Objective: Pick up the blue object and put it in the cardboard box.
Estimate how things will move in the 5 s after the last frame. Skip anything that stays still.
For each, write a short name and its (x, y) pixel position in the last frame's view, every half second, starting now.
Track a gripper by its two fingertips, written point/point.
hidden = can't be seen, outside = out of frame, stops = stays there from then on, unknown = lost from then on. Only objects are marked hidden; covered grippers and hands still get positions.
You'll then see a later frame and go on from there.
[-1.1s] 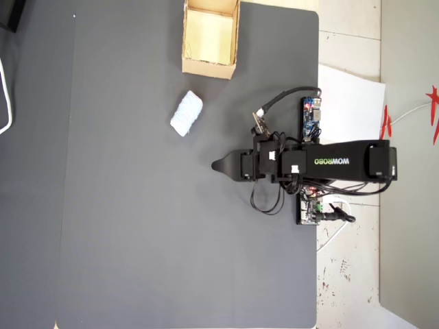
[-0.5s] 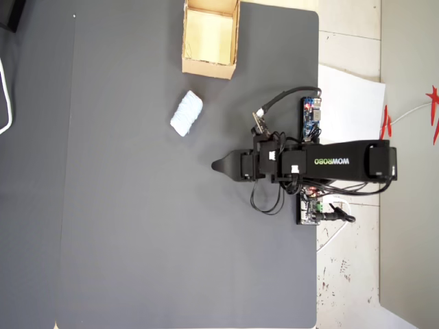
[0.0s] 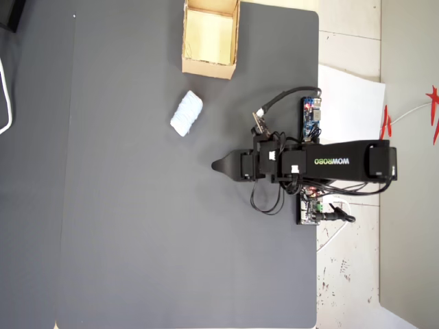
light blue spool of yarn: (187, 113) (187, 113) (187, 113) (187, 113) (187, 113) (187, 113) (187, 113) (187, 113) (185, 111) (183, 109) (181, 106)
gripper: (219, 167)/(211, 162) (219, 167)/(211, 162) (219, 167)/(211, 162) (219, 167)/(211, 162) (219, 167)/(211, 162) (219, 168)/(211, 163) (216, 165)/(209, 164) (194, 135)/(185, 136) (186, 121)/(172, 118) (184, 116)/(169, 111) (165, 101)/(159, 98)

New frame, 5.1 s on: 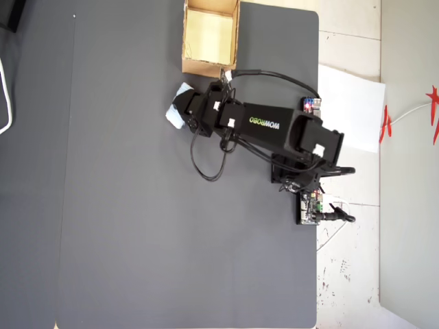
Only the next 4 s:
light blue spool of yarn: (180, 106) (192, 61) (209, 31) (205, 34) (202, 36) stops
gripper: (164, 99)/(158, 96) (177, 67)/(175, 63) (209, 11)/(206, 4) (209, 25)/(204, 7) (194, 76)/(195, 64) (200, 131)/(199, 123) (212, 159)/(207, 153) (218, 161)/(211, 156) (219, 161)/(211, 156)

